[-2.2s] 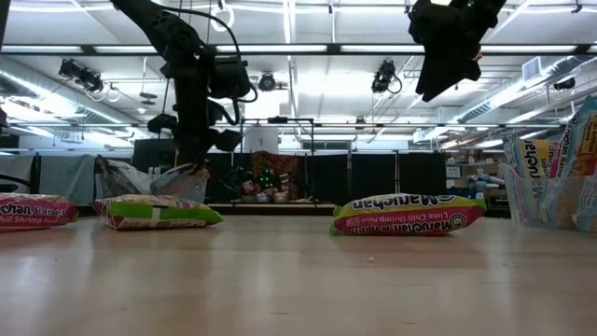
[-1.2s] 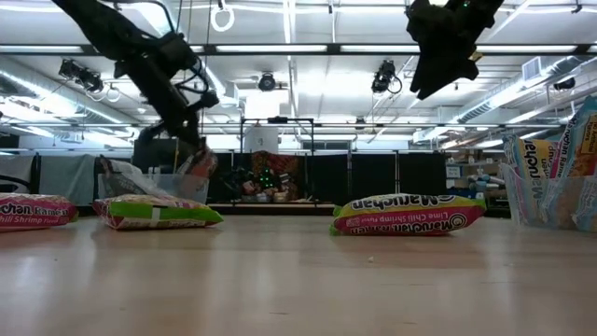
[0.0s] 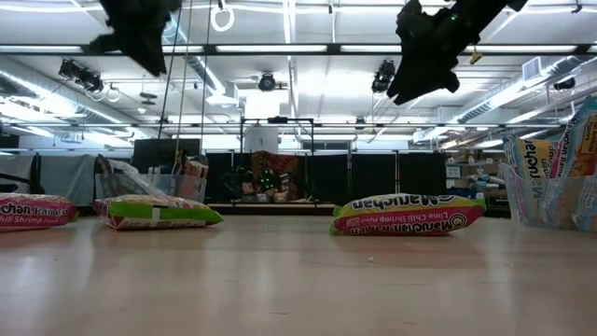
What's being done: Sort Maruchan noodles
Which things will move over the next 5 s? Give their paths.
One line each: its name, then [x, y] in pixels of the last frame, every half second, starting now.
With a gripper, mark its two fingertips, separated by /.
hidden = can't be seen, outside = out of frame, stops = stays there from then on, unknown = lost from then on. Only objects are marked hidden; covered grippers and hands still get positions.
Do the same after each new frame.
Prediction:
yellow and black noodle packet: hidden hidden hidden hidden hidden hidden hidden hidden [466, 3] [405, 17] [406, 6]
pink and green ramen packet: hidden hidden hidden hidden [593, 227] [595, 226] [591, 227] [583, 239] stops
robot's left gripper: [160, 77]/[165, 74] [154, 15]/[156, 9] outside outside outside outside outside outside outside outside outside
robot's right gripper: [386, 95]/[393, 103] [404, 58]/[402, 70] outside outside outside outside outside outside outside outside outside

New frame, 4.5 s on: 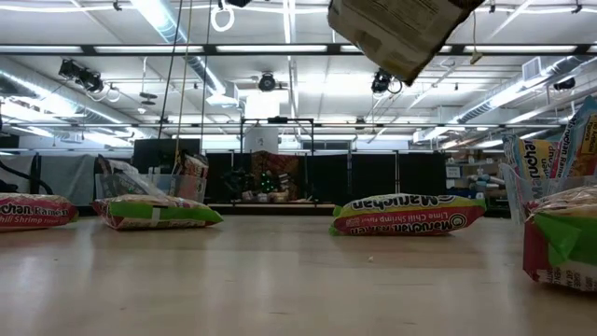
yellow and black noodle packet: [405, 17] [406, 6] [400, 6] [391, 1] [382, 0] [336, 4] [200, 76] [163, 137] [166, 156] [172, 167] [174, 170]
robot's left gripper: outside outside outside outside outside outside [172, 71]/[179, 70] [143, 124]/[156, 123] [161, 158]/[178, 156] [181, 148]/[201, 139] [186, 138]/[203, 127]

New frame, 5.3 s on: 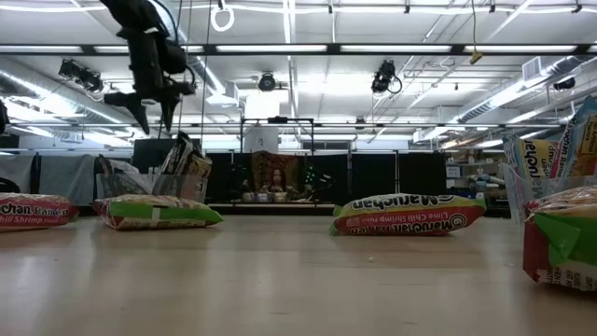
white and black noodle packet: [142, 185] [142, 185] [143, 188] [143, 187] [147, 186] [154, 185] [160, 183] stops
robot's left gripper: [150, 134]/[170, 130] [134, 166]/[149, 169] [132, 173]/[147, 177] [135, 168]/[140, 169] [132, 159]/[141, 161] [126, 174]/[141, 175] [124, 177]/[135, 178] [145, 153]/[146, 153] [142, 162]/[147, 162] [154, 118]/[169, 114] [144, 185]/[164, 180]
robot's right gripper: outside [363, 2]/[364, 16] [364, 3]/[364, 18] [369, 3]/[369, 18] [374, 7]/[375, 22] [380, 25]/[382, 42] [376, 23]/[377, 40] [373, 21]/[374, 38] [376, 17]/[376, 35] outside/[380, 20] outside

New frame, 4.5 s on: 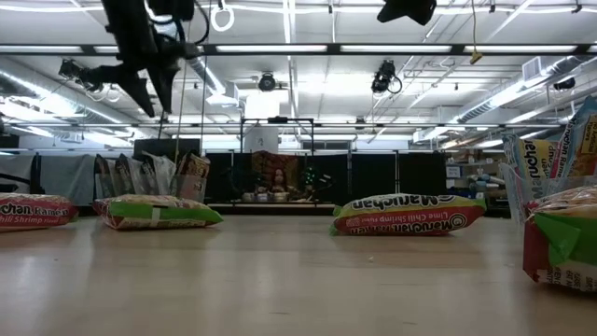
pink and green ramen packet: [156, 212] [155, 212] [154, 211] [150, 210] [102, 51] hidden hidden hidden hidden hidden hidden
robot's left gripper: [154, 118]/[169, 114] [144, 185]/[164, 180] [153, 214]/[161, 203] [151, 208]/[152, 207] [144, 61]/[144, 61] outside outside outside outside outside outside
robot's right gripper: outside/[380, 20] outside outside outside outside outside outside outside/[261, 15] outside/[240, 14] outside/[242, 1] outside/[241, 1]

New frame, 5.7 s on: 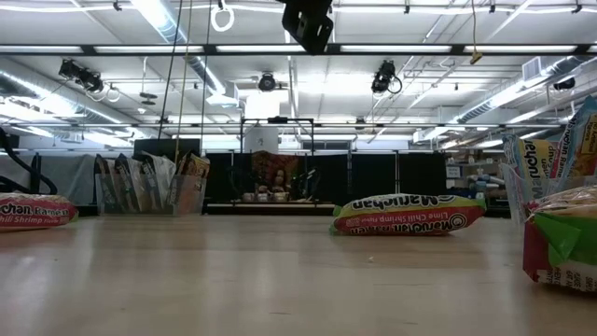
pink and green ramen packet: [17, 212] [17, 212] [17, 212] [17, 212] [27, 212] [52, 212] [75, 211] [97, 199] [110, 138] [18, 42] hidden
robot's left gripper: outside outside [55, 150]/[73, 159] [7, 144]/outside outside [55, 196]/[40, 199] [78, 205]/[57, 211] [100, 204]/[99, 205] [134, 75]/[134, 75] outside outside

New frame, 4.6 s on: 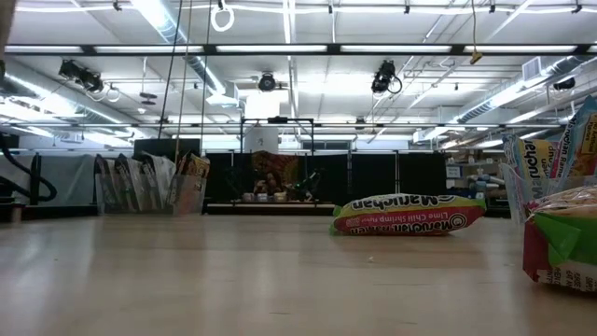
pink and green ramen packet: [408, 215] [408, 215] [408, 215] [408, 215] [407, 214] [400, 216] [381, 223] [382, 224] [382, 223] [366, 191] [290, 69]
robot's left gripper: outside outside outside outside outside [123, 18]/[124, 10] [199, 85]/[204, 63] [262, 163]/[248, 165] [313, 204]/[274, 235] [326, 207]/[324, 209] [288, 14]/[288, 14]
robot's right gripper: outside outside outside outside [363, 155]/[365, 157] [401, 207]/[399, 203] [402, 108]/[394, 119] outside/[435, 14] outside/[445, 14] outside/[446, 16] outside/[449, 13]

